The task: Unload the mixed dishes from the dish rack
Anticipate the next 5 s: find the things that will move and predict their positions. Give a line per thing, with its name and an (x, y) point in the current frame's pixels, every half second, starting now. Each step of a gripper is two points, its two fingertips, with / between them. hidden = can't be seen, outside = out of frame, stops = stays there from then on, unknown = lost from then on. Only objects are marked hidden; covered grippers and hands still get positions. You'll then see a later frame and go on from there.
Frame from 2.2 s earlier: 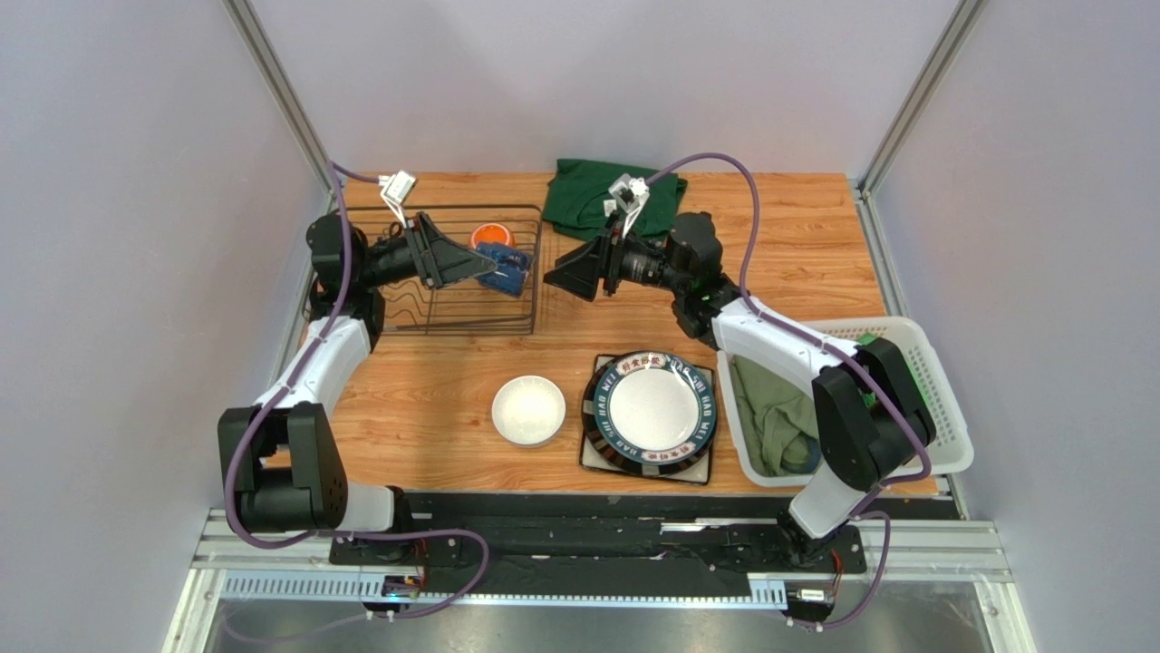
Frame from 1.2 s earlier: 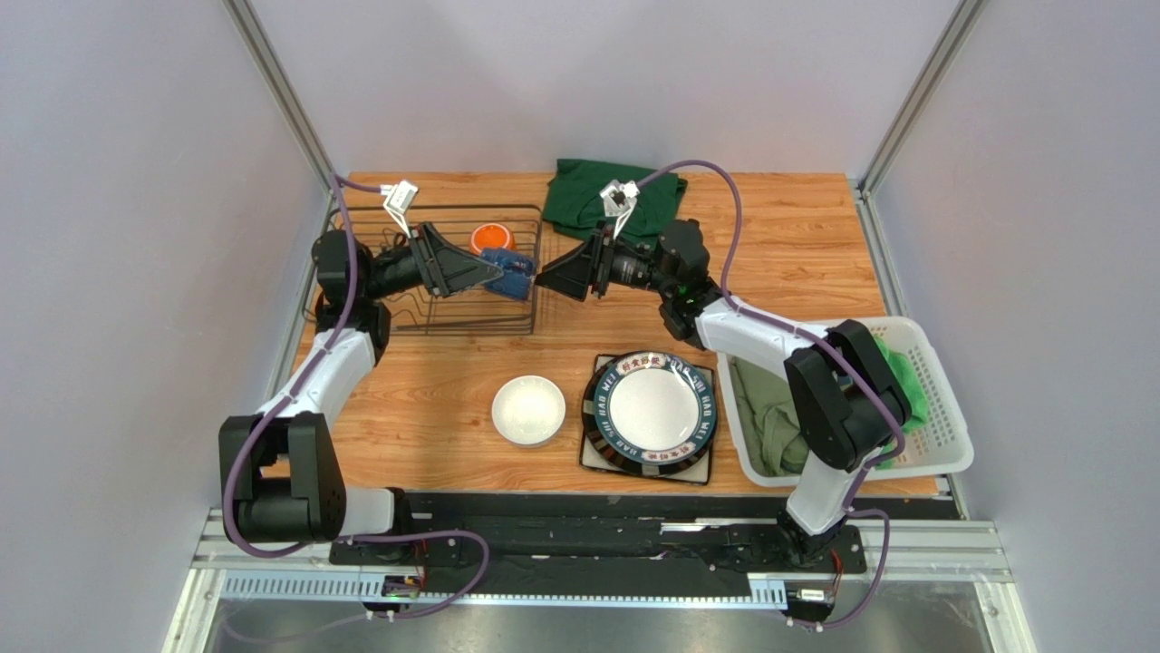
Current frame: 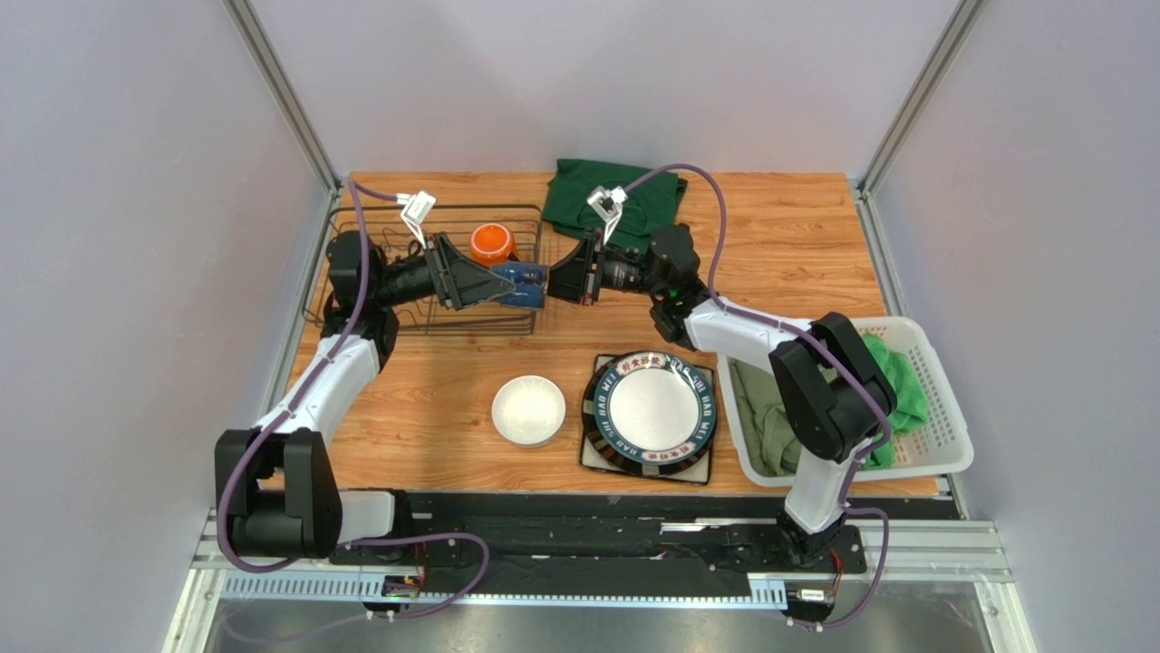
dark blue mug: (520, 283) (526, 276) (544, 280) (565, 294) (568, 322) (566, 351) stops
robot's left gripper: (511, 280)/(516, 285) (493, 273)/(503, 279) (464, 259)/(484, 271) (440, 279)/(469, 294) (425, 290)/(458, 308) (422, 291)/(454, 312) (423, 295)/(454, 317) (424, 299)/(454, 320) (426, 305)/(456, 325) stops
robot's right gripper: (528, 282)/(529, 281) (539, 272)/(540, 272) (557, 277)/(558, 276) (591, 281)/(592, 279) (579, 325)/(580, 324) (576, 334)/(576, 333) (578, 342)/(579, 340) (576, 340)/(577, 339) (576, 344)/(576, 342) (573, 346)/(575, 337) (571, 353)/(576, 328)

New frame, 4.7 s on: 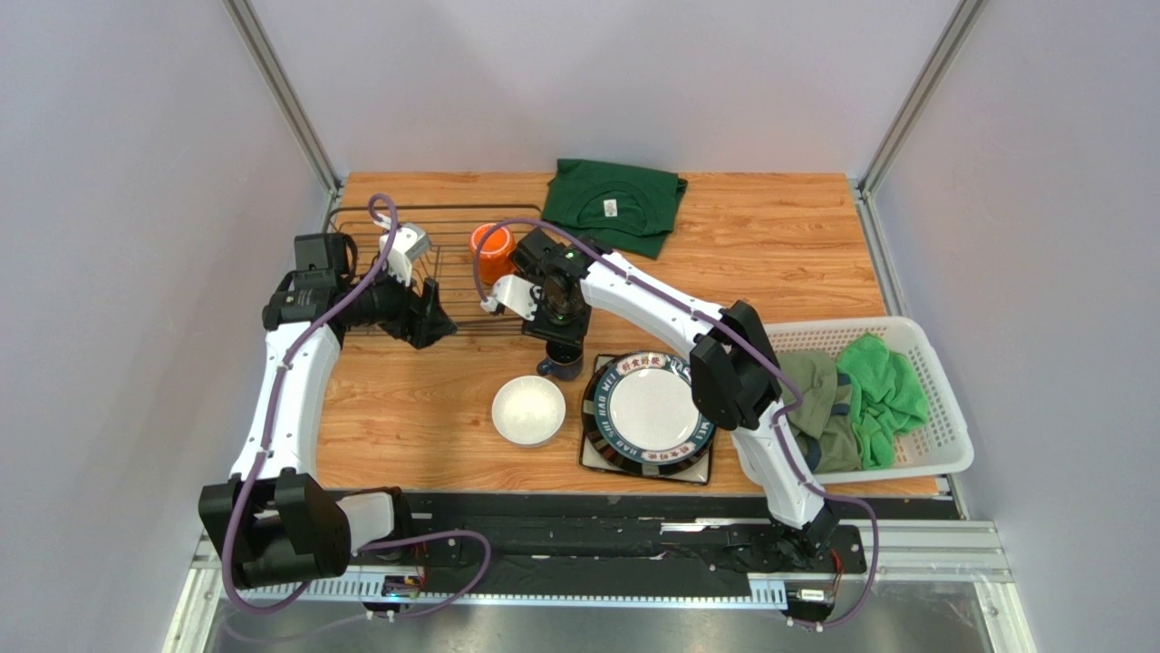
robot's left gripper: (428, 308)/(456, 327) (428, 304)/(457, 324) (418, 265)/(452, 283) (429, 253)/(466, 261) (422, 246)/(461, 253) (409, 255)/(450, 263) (396, 254)/(438, 264) stops
robot's right gripper: (573, 348)/(575, 335) (568, 353)/(577, 316) (561, 323)/(576, 275) (563, 294)/(584, 252) (530, 258)/(550, 225) (505, 265)/(523, 234) (506, 276)/(521, 247) (507, 273)/(519, 248) (510, 266)/(517, 250) (512, 258)/(514, 253) (513, 256)/(514, 253)

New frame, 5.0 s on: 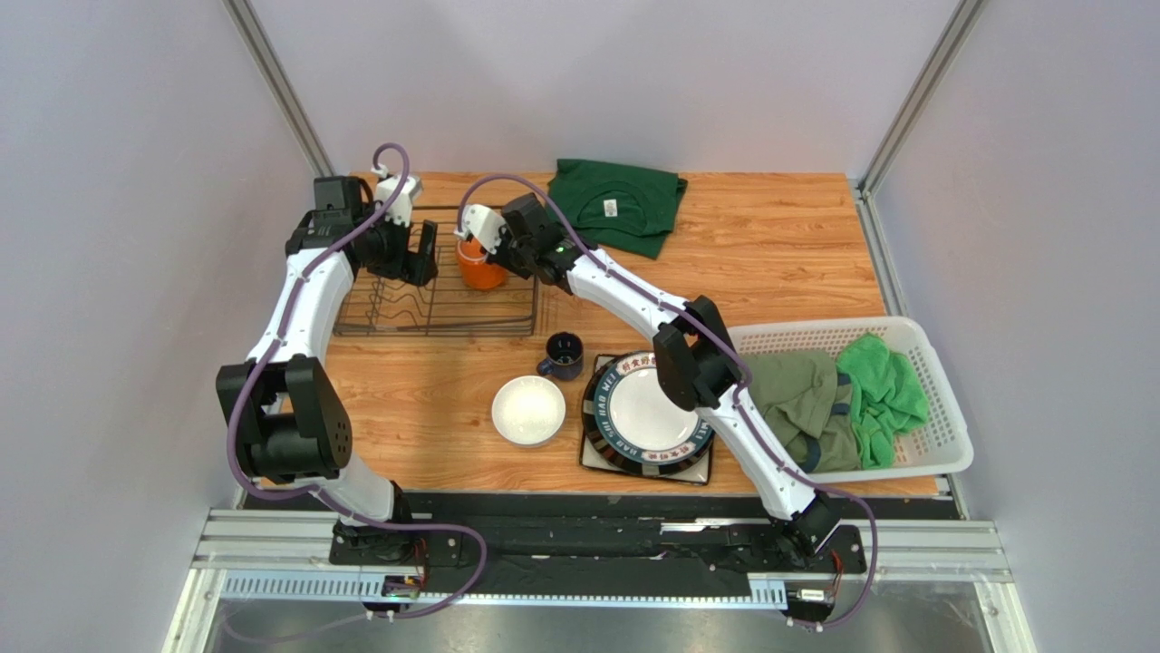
orange mug: (482, 263) (484, 267) (475, 265) (483, 252) (484, 240) (479, 244) (470, 246) (457, 261) (455, 263) (453, 268) (448, 281)
robot's left gripper: (396, 260)/(436, 273) (396, 260)/(437, 273) (399, 263)/(439, 276) (396, 241)/(436, 265) (402, 254)/(441, 284) (404, 249)/(446, 281) (406, 244)/(447, 275) (419, 247)/(445, 267) (431, 251)/(440, 259) (430, 251)/(437, 257) (429, 262)/(435, 267)
robot's right gripper: (513, 256)/(514, 253) (513, 263)/(515, 260) (506, 264)/(508, 261) (512, 257)/(514, 255) (514, 249)/(516, 248) (508, 262)/(509, 262) (498, 263)/(499, 263) (482, 283)/(483, 284) stops

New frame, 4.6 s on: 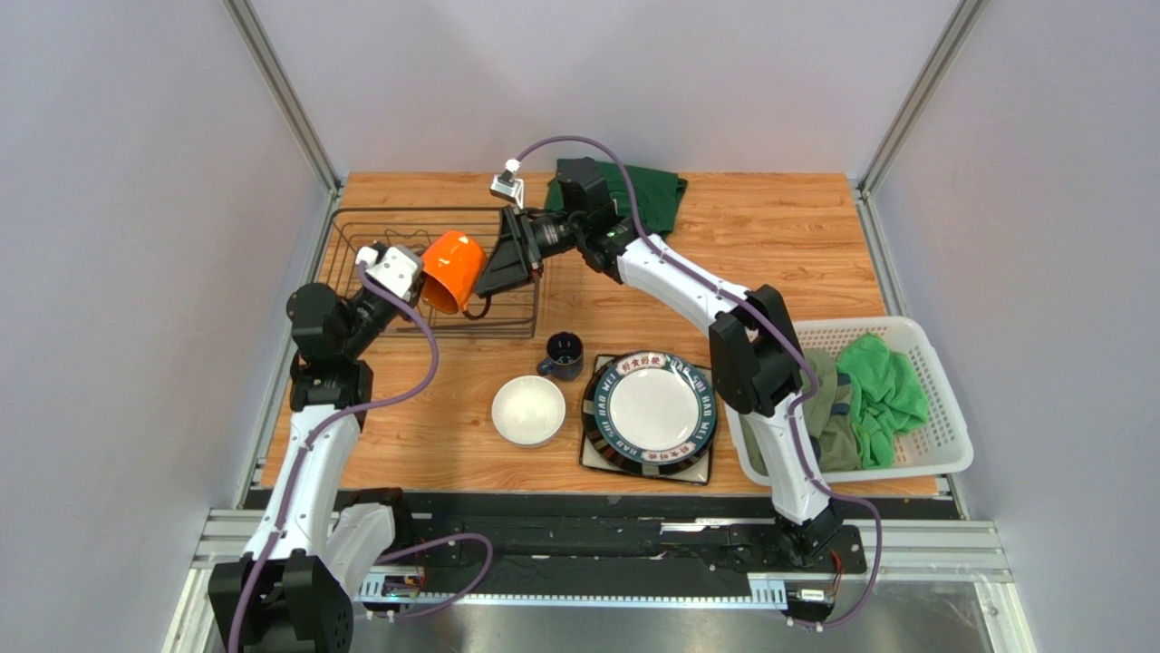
orange mug: (453, 272) (447, 284) (441, 304) (432, 356) (427, 383) (434, 385) (445, 386) stops
robot's left gripper: (430, 253)/(437, 258) (428, 266)/(434, 270) (416, 272)/(422, 276) (411, 336)/(416, 340) (411, 374)/(415, 377) (419, 376)/(423, 379) (432, 379)/(436, 382) (434, 382)/(437, 386) (432, 378)/(444, 387) (424, 350)/(449, 369) (407, 276)/(449, 302)
robot's right gripper: (476, 285)/(480, 290) (479, 286)/(485, 289) (491, 282)/(504, 278) (508, 272)/(528, 262) (504, 286)/(525, 270) (514, 273)/(541, 253) (529, 255)/(562, 233) (539, 249)/(574, 226) (556, 243)/(592, 219) (602, 214)/(649, 190) (679, 219)/(734, 205)

